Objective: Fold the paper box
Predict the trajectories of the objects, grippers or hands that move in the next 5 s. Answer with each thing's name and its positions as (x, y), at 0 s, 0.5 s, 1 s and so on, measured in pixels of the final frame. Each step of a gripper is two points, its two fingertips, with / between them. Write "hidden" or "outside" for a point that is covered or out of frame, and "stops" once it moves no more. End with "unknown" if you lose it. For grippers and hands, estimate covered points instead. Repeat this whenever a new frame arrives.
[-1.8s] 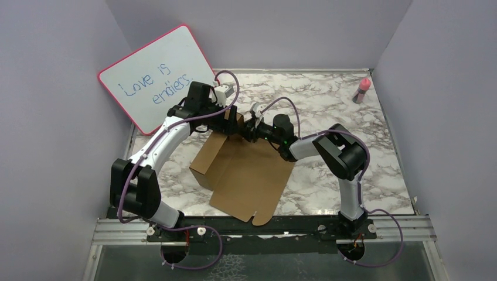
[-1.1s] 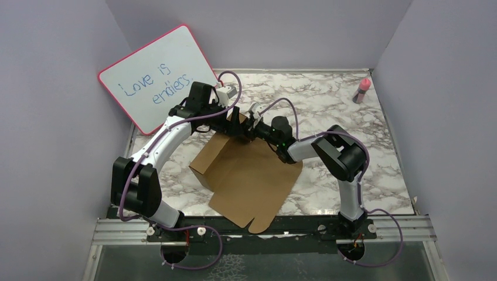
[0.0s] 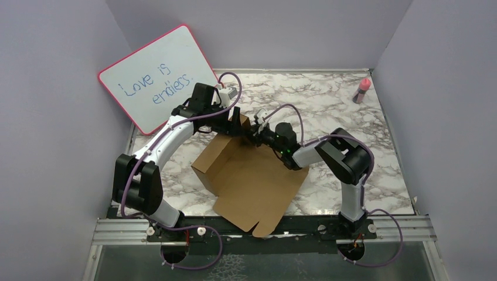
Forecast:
brown cardboard box: (248, 175) (248, 175) (252, 171) (253, 166) (254, 164) (252, 160) (251, 152) (258, 148) (264, 152) (267, 152) (268, 152)
robot's left gripper: (232, 130)/(244, 133) (231, 130)/(244, 133) (235, 128)/(248, 131) (237, 123)/(250, 125) (239, 122)/(252, 124) (232, 121)/(249, 124) (202, 108)/(223, 110) (201, 119)/(221, 119) (224, 142)/(239, 139) (236, 156)/(249, 153) (228, 150)/(243, 146)
robot's right gripper: (243, 130)/(245, 127) (245, 129)/(246, 128) (247, 125)/(247, 125) (247, 121)/(247, 121) (246, 120)/(247, 119) (247, 119)/(248, 118) (248, 110)/(249, 109) (258, 121)/(259, 120) (264, 128)/(264, 127) (261, 130)/(261, 129) (259, 132)/(260, 123)

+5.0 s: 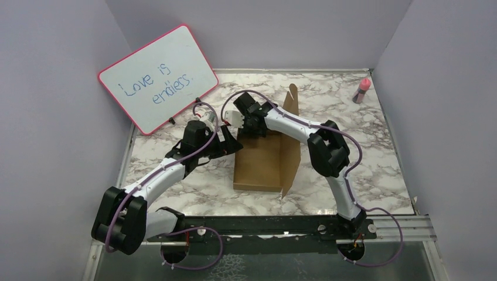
brown cardboard box: (268, 152) (262, 156) (269, 156) (277, 157) (282, 143) (272, 135) (263, 130) (264, 125) (267, 121) (267, 118) (267, 116)
robot's left gripper: (228, 150)/(242, 146) (225, 151)/(240, 146) (225, 151)/(240, 146) (226, 150)/(241, 145) (206, 123)/(225, 119) (191, 120)/(213, 121) (193, 114)/(215, 116) (203, 106)/(223, 112) (211, 97)/(228, 105) (215, 90)/(230, 98) (217, 91)/(230, 99)
robot's right gripper: (259, 132)/(260, 123) (247, 121)/(253, 105) (263, 105)/(281, 91) (281, 110)/(285, 106) (270, 105)/(270, 105) (246, 109)/(246, 107) (254, 108)/(261, 89) (283, 104)/(298, 87) (289, 102)/(304, 86) (308, 98)/(323, 82) (307, 99)/(316, 86)

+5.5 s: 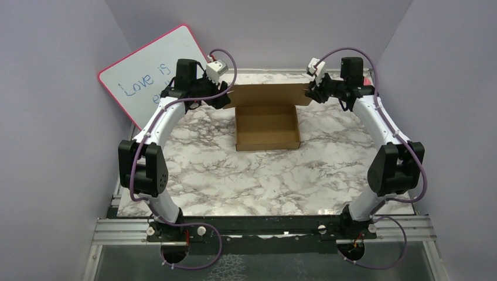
robot's left gripper: (221, 93)/(230, 100) (226, 94)/(229, 97) (232, 96)/(232, 96) (224, 94)/(231, 98) (216, 88)/(227, 99) (223, 88)/(229, 96) (229, 95)/(231, 97) (230, 95)/(230, 95) (233, 94)/(233, 94) stops
robot's right gripper: (306, 94)/(308, 90) (305, 91)/(305, 91) (304, 93)/(304, 93) (305, 95)/(305, 95) (304, 96)/(304, 96) (304, 96)/(304, 96) (303, 97)/(303, 96) (301, 94)/(301, 94) stops

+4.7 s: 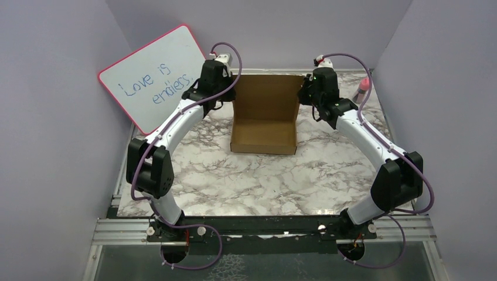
brown cardboard box: (265, 114) (266, 116) (265, 121) (263, 127) (263, 127) (261, 127) stops
robot's left gripper: (236, 93)/(236, 93) (236, 97)/(236, 97) (236, 101)/(236, 101) (234, 110)/(234, 110) (233, 125)/(235, 125) (220, 138)/(236, 137) (202, 138)/(223, 137) (197, 103)/(219, 100) (215, 117)/(230, 116) (219, 133)/(229, 131) (222, 135)/(231, 133)
robot's right gripper: (298, 93)/(299, 93) (298, 94)/(298, 95) (299, 98)/(299, 99) (297, 107)/(298, 108) (294, 121)/(297, 122) (292, 128)/(305, 129) (295, 132)/(313, 132) (289, 117)/(309, 117) (288, 130)/(306, 130) (286, 139)/(303, 140) (285, 140)/(300, 140)

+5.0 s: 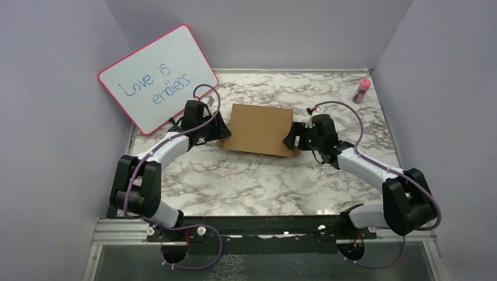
robot's left gripper: (222, 135)/(231, 133) (224, 141)/(231, 139) (221, 138)/(229, 136) (225, 137)/(231, 135) (227, 137)/(231, 136) (212, 122)/(229, 119) (191, 119)/(211, 117) (189, 126)/(209, 125) stops
robot's right gripper: (285, 140)/(300, 140) (285, 144)/(298, 145) (286, 139)/(299, 139) (286, 141)/(295, 142) (285, 141)/(291, 142) (284, 138)/(297, 136) (260, 158)/(272, 144) (251, 172)/(258, 150) (256, 162)/(261, 143) (257, 150)/(259, 142) (257, 143)/(258, 143)

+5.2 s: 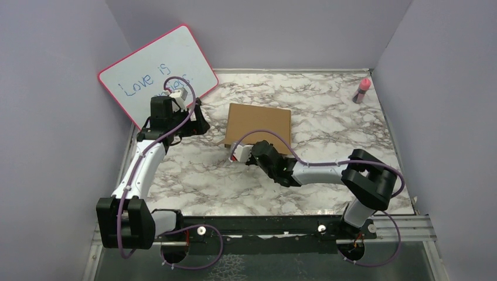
brown cardboard box: (259, 129) (258, 135) (258, 135) (259, 136) (257, 137) (256, 139) (257, 139) (258, 139) (259, 141) stops
robot's left gripper: (190, 128)/(209, 126) (199, 133)/(215, 129) (217, 135)/(229, 130) (223, 139)/(231, 136) (223, 130)/(230, 128) (203, 120)/(218, 113) (205, 147)/(219, 138) (219, 153)/(231, 145) (221, 150)/(233, 142) (223, 149)/(234, 139) (227, 149)/(237, 139)
robot's right gripper: (256, 144)/(256, 143) (253, 160)/(259, 143) (266, 135)/(281, 124) (286, 139)/(295, 138) (281, 151)/(287, 150) (280, 142)/(290, 140) (276, 119)/(288, 118) (275, 120)/(282, 120) (280, 123)/(282, 124) (283, 125)/(284, 127) (287, 126)/(288, 128)

